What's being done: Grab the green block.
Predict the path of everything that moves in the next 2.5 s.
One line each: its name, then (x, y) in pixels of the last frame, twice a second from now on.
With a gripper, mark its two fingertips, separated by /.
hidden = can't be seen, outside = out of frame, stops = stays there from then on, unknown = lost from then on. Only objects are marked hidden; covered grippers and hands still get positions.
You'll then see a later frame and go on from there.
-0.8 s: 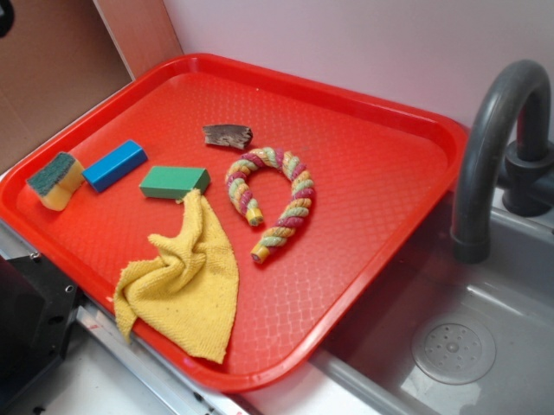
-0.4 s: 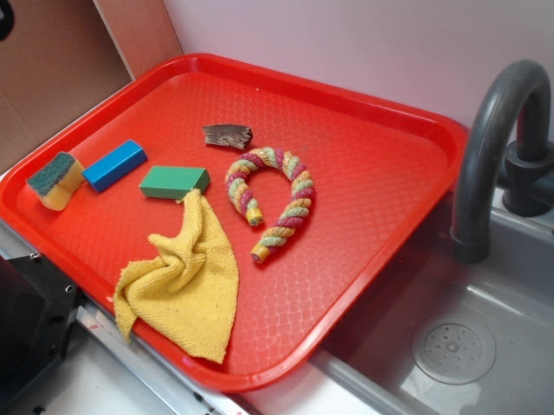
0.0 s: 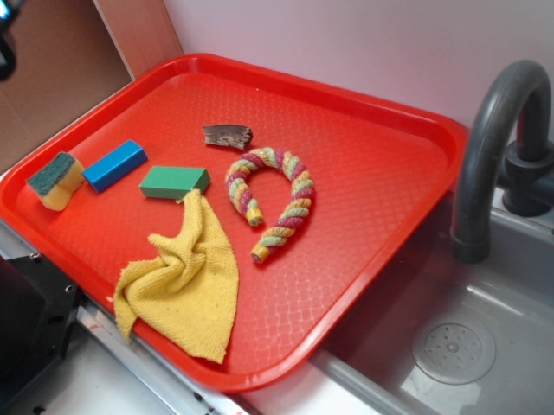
robot's right gripper: outside/(9, 67) (108, 42)/(81, 89) (156, 102)/(130, 148) (174, 147)/(150, 190) (183, 177)/(164, 218) (178, 174)/(164, 206)

